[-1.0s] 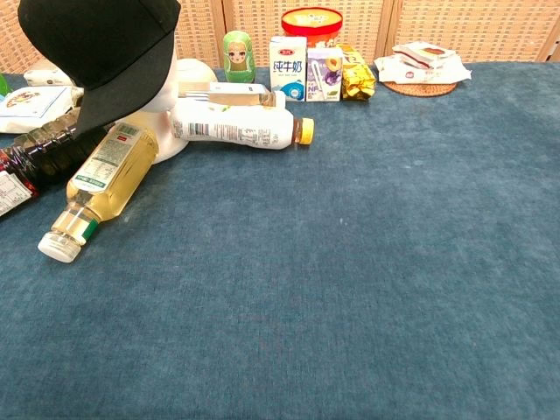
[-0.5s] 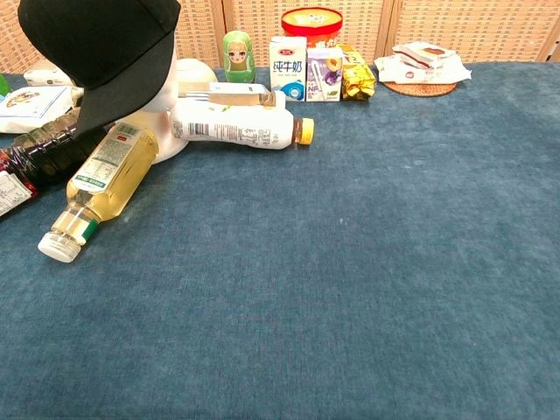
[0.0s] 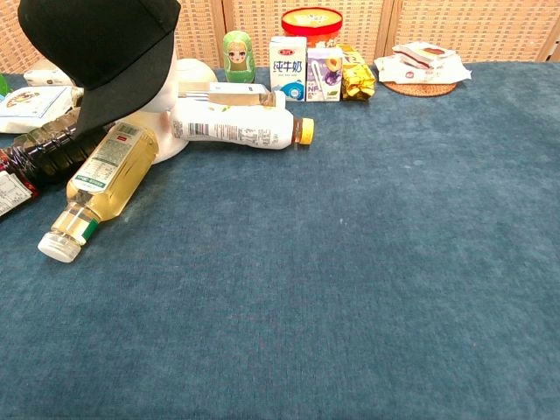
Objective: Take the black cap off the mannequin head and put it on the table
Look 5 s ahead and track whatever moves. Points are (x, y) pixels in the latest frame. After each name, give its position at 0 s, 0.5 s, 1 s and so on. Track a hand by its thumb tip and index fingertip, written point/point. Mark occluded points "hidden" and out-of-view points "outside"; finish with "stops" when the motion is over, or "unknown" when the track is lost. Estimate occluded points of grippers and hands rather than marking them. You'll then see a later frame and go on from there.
black baseball cap: (103, 47) (103, 47) (103, 47) (103, 47) (103, 47) (104, 45) (98, 31) (94, 7) (79, 2) hidden hidden
five-fingered robot hand: outside (59, 165)/(29, 32) (87, 164)/(69, 58) (104, 149)/(100, 84) (121, 141)/(115, 86) (110, 125)/(115, 90) (77, 102)/(80, 84) (39, 41)/(37, 25) outside outside outside

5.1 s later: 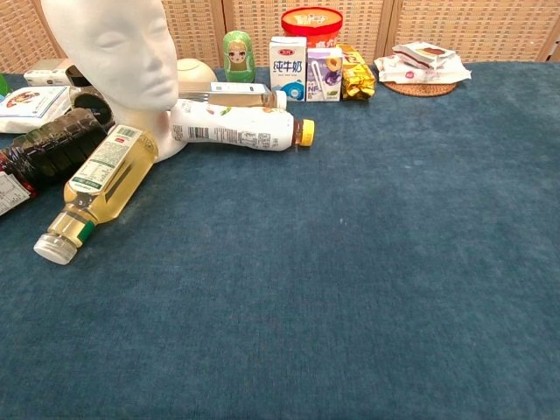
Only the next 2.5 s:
black baseball cap: hidden hidden (311, 45) (289, 84) (285, 123) (273, 174)
five-fingered robot hand: outside outside outside (233, 26)/(236, 17) (208, 94)/(213, 63) (133, 113)/(127, 30)

